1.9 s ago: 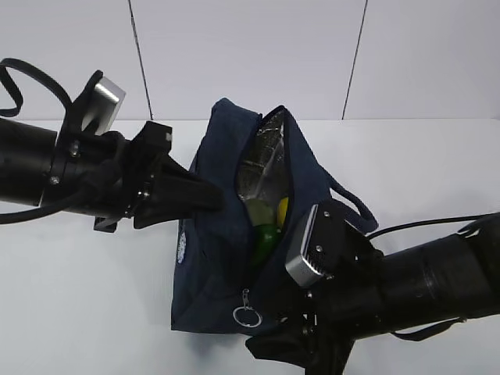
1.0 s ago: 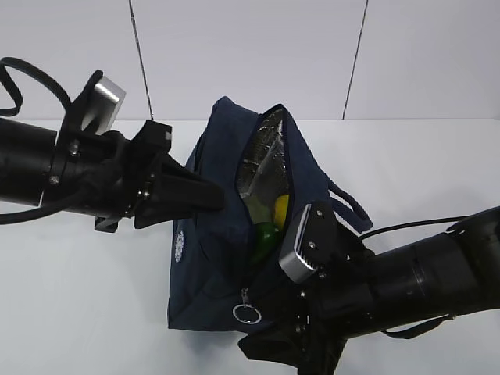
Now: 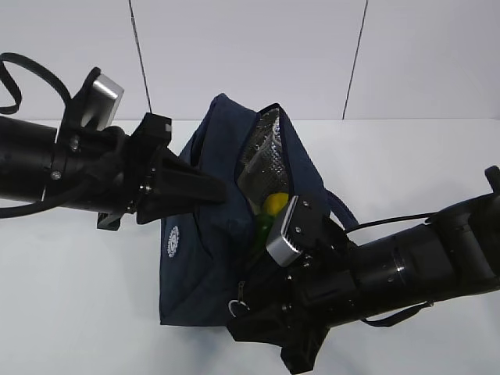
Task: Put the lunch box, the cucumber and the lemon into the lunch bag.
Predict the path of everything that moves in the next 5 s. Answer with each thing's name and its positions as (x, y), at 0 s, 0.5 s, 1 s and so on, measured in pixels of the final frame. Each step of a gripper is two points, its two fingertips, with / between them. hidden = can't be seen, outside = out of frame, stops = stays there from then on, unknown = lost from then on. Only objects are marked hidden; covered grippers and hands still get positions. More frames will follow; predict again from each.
robot's right gripper: (228, 342)/(235, 321) (230, 340)/(237, 321) (232, 339)/(240, 321) (223, 346)/(231, 329) (223, 346)/(231, 329) (224, 343)/(229, 332) (226, 338)/(226, 337) (226, 338)/(226, 337) (238, 336)/(238, 335) (247, 327)/(247, 327) (254, 312)/(255, 312)

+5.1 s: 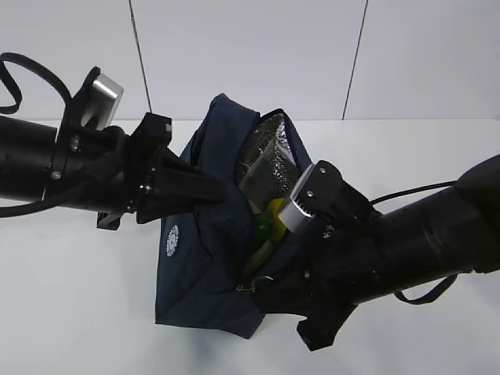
navy lunch bag: (236, 223) (235, 223) (233, 223) (228, 223) (224, 220) (224, 219) (224, 213) (225, 213) (223, 216) (220, 220) (219, 222)
yellow lemon: (278, 216) (277, 214) (276, 212) (265, 205) hidden hidden hidden hidden hidden hidden hidden
green cucumber: (260, 229) (260, 231) (258, 230) (253, 222) hidden hidden hidden hidden hidden hidden hidden
robot's left gripper: (225, 195)/(226, 195) (224, 199)/(225, 198) (222, 204)/(223, 204) (218, 202)/(219, 201) (216, 202)/(217, 201) (214, 200)/(215, 200) (203, 191)/(204, 191) (190, 185)/(212, 182) (171, 206)/(193, 215) (152, 199)/(175, 210) (120, 166)/(143, 174)
robot's right gripper: (255, 311)/(255, 311) (256, 298)/(256, 297) (252, 283)/(252, 282) (249, 255)/(249, 254) (244, 208)/(244, 207) (240, 193)/(240, 192) (239, 196)/(239, 196) (236, 198)/(237, 198) (232, 203)/(232, 203) (221, 205)/(222, 204) (220, 203)/(220, 203)

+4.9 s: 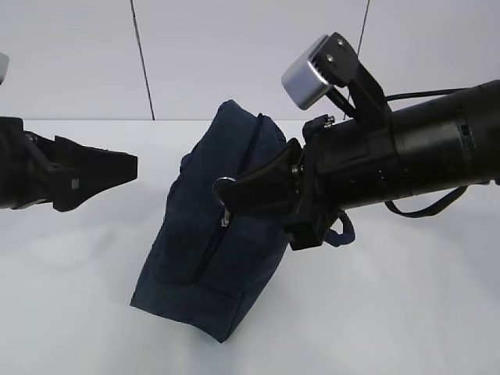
navy lunch bag: (219, 223) (218, 220) (216, 220) (208, 225) (206, 229) stops
robot's left gripper: (114, 160)/(138, 166) (126, 200)/(145, 215) (142, 229)/(161, 244) (144, 224)/(167, 239) (150, 240)/(167, 252) (159, 248)/(160, 249) stops
robot's right gripper: (220, 205)/(221, 205) (212, 181)/(212, 180) (208, 181)/(208, 180) (192, 191)/(192, 190) (183, 187)/(183, 186) (186, 183)/(187, 183) (186, 168)/(186, 168) (199, 151)/(200, 151) (189, 151)/(190, 151) (190, 152)/(190, 152) (214, 138)/(215, 138)

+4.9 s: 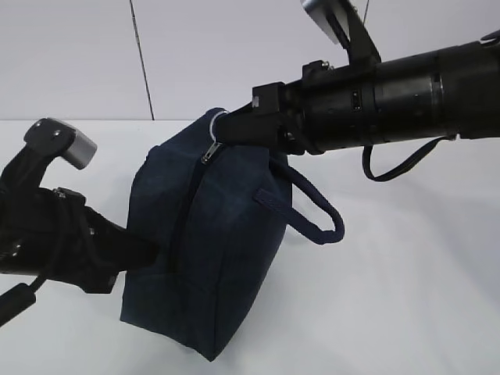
navy lunch bag: (205, 232) (203, 231) (204, 231) (203, 232) (201, 230) (200, 230) (197, 230) (194, 230) (188, 222) (181, 212) (172, 204)
robot's left gripper: (158, 251)/(159, 251) (157, 251)/(158, 251) (157, 251)/(158, 251) (157, 252)/(157, 252) (157, 252)/(157, 252) (156, 251)/(156, 252) (142, 235)/(143, 235) (130, 232)/(130, 232) (113, 223)/(113, 223) (98, 193)/(114, 198) (80, 137)/(115, 164)
robot's right gripper: (215, 137)/(216, 138) (206, 131)/(206, 131) (216, 146)/(217, 146) (232, 144)/(232, 144) (238, 113)/(239, 113) (241, 105)/(241, 105) (257, 129)/(257, 129) (266, 175)/(266, 175) (264, 196)/(264, 196) (242, 149)/(242, 149) (239, 146)/(239, 146)

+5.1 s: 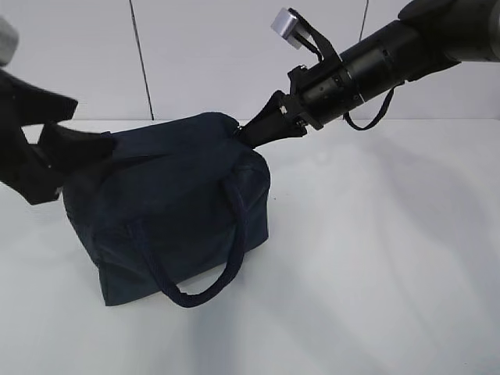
navy lunch bag: (167, 205) (151, 213) (137, 220) (138, 220) (138, 220) (143, 218) (142, 216) (143, 215) stops
robot's left gripper: (81, 111)/(115, 143) (163, 130)/(180, 165) (199, 162)/(209, 198) (198, 169)/(199, 176) (197, 169)/(197, 169) (198, 167)/(198, 167) (199, 163)/(199, 163) (199, 163)/(199, 163) (197, 158)/(197, 158) (195, 153)/(195, 153) (195, 151)/(195, 151)
robot's right gripper: (238, 146)/(238, 146) (222, 152)/(222, 152) (211, 156)/(211, 156) (218, 157)/(218, 157) (233, 136)/(233, 136) (250, 144)/(250, 144) (246, 133)/(246, 133) (245, 132)/(246, 132) (253, 162)/(253, 162) (258, 176)/(258, 176) (257, 174)/(258, 174)

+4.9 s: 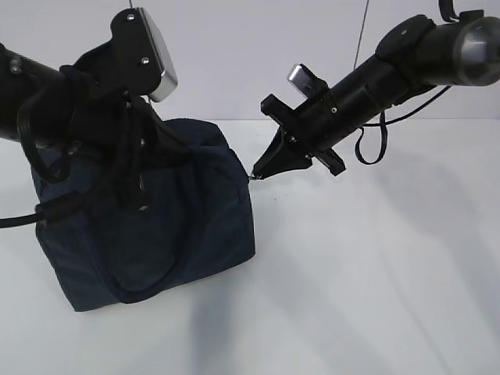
navy lunch bag: (145, 213) (143, 211) (143, 209) (136, 206) (141, 209) stops
robot's left gripper: (195, 153)/(195, 153) (194, 143)/(194, 143) (196, 138)/(197, 139) (167, 120)/(175, 129) (169, 119)/(182, 133) (141, 63)/(164, 76) outside/(25, 70) outside outside stops
robot's right gripper: (258, 175)/(258, 175) (226, 128)/(241, 144) (252, 136)/(273, 142) (281, 154)/(297, 148) (289, 180)/(301, 168) (299, 155)/(314, 143) (365, 146)/(388, 127) (446, 179)/(477, 151) outside outside outside

